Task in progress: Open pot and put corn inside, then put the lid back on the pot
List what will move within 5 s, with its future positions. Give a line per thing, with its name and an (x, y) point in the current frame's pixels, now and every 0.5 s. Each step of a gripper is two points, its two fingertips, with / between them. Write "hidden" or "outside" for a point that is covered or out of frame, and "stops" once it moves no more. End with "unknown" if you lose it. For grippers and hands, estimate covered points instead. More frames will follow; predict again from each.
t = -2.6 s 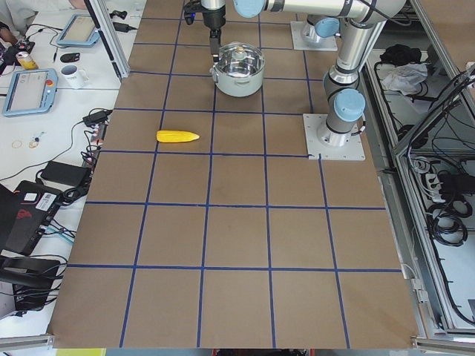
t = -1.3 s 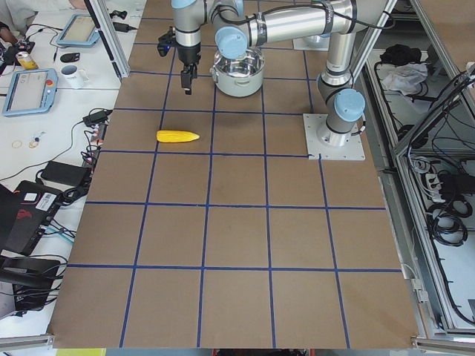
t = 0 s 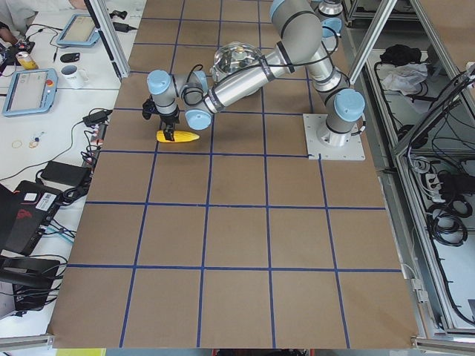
yellow corn cob: (177, 136) (177, 136) (177, 136) (179, 122) (182, 109) (184, 97) (185, 89) (187, 79) (192, 68) (209, 54) (221, 51)
glass pot lid: (240, 58) (240, 58) (240, 58) (240, 58) (240, 58) (239, 55) (238, 47) hidden hidden hidden hidden
left gripper: (170, 142)/(171, 131) (173, 142)/(174, 132) (175, 142)/(176, 133) (178, 129)/(179, 119) (181, 115)/(182, 106) (184, 103)/(184, 94) (185, 95)/(185, 86) (187, 86)/(188, 76) (193, 75)/(193, 65) (209, 60)/(210, 52) (222, 57)/(221, 48)
right gripper: outside outside (229, 51)/(230, 43) (233, 52)/(233, 46) (237, 53)/(237, 48) (239, 51)/(239, 47) (238, 43)/(238, 39) outside outside outside outside

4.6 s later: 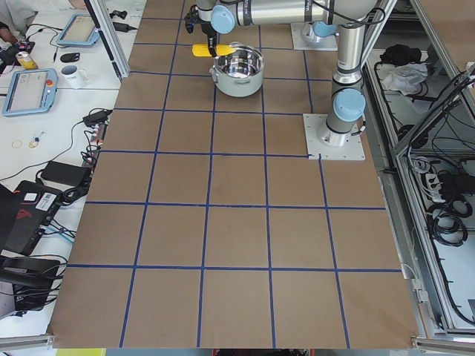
yellow corn cob: (213, 50) (224, 51) (235, 51) (242, 55) (239, 65) (238, 69) stops
left gripper: (213, 56)/(214, 48) (225, 57)/(224, 48) (236, 57)/(234, 49) (244, 58)/(240, 49) (242, 59)/(238, 49) (231, 60)/(228, 50) (215, 61)/(214, 52) (209, 62)/(208, 53) (207, 64)/(207, 55) stops

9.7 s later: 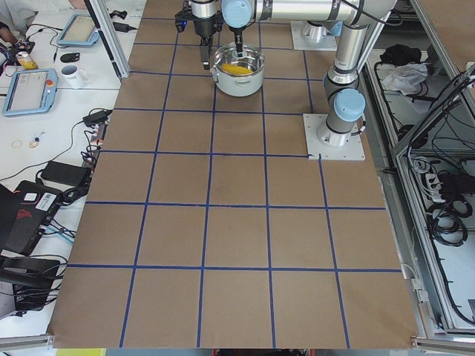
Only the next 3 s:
left gripper: (206, 70)/(207, 61) (206, 70)/(207, 61) (206, 69)/(207, 60) (207, 67)/(208, 58) (214, 55)/(215, 47) (216, 57)/(217, 49) (217, 59)/(217, 51)

